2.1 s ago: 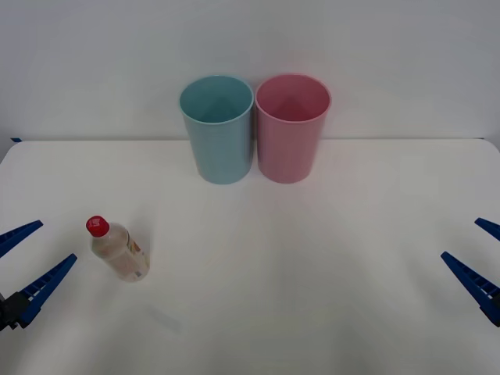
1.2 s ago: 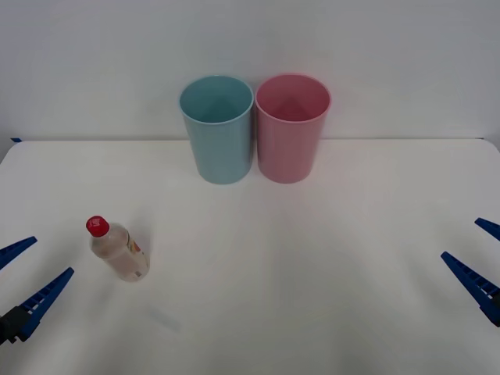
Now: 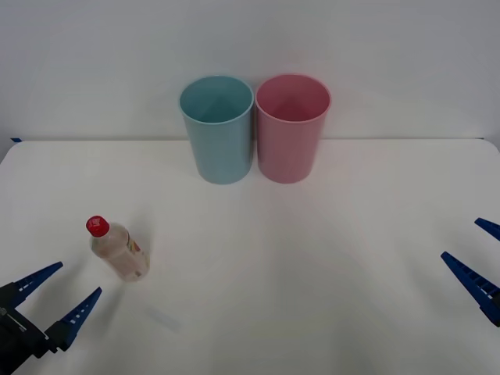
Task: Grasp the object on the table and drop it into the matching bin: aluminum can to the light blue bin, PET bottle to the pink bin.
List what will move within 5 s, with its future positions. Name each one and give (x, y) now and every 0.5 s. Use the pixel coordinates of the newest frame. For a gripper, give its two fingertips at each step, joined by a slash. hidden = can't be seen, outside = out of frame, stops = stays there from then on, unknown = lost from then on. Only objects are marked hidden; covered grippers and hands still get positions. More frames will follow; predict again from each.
PET bottle with red cap: (119, 250) (119, 250) (119, 250) (119, 250) (117, 248) (114, 249) (102, 236) (91, 204) (109, 145) (124, 88) (176, 63)
robot's left gripper: (98, 289)/(62, 266) (120, 279)/(85, 257) (137, 267)/(102, 247) (146, 257)/(110, 238) (139, 252)/(118, 241) (131, 248)/(125, 245) (118, 238)/(112, 235) (115, 199)/(110, 197) (137, 143)/(132, 140) (149, 82)/(144, 79) (187, 34)/(182, 32)

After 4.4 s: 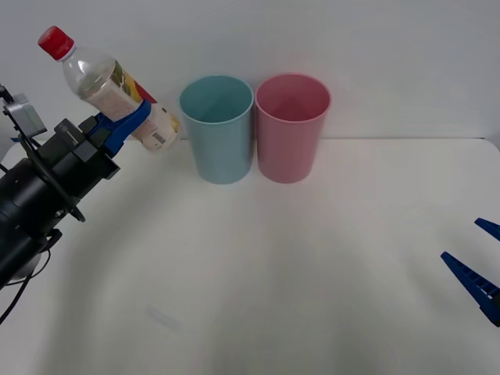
PET bottle with red cap: (113, 93) (165, 68) (217, 42) (267, 19) (282, 19) (297, 19) (297, 79) (290, 131) (288, 134) stops
robot's left gripper: (145, 94)/(140, 91) (178, 40)/(173, 38) (230, 25)/(224, 23) (282, 20)/(276, 17) (310, 24)/(303, 21) (314, 26)/(302, 20) (327, 34)/(280, 12) (288, 31)/(246, 13) (235, 64)/(197, 44) (163, 111)/(128, 83) (88, 174)/(55, 135)

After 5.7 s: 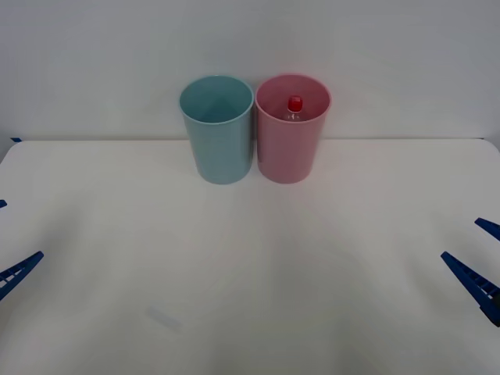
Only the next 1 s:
robot's left gripper: (37, 251)/(3, 204) (24, 282)/outside (22, 279)/outside

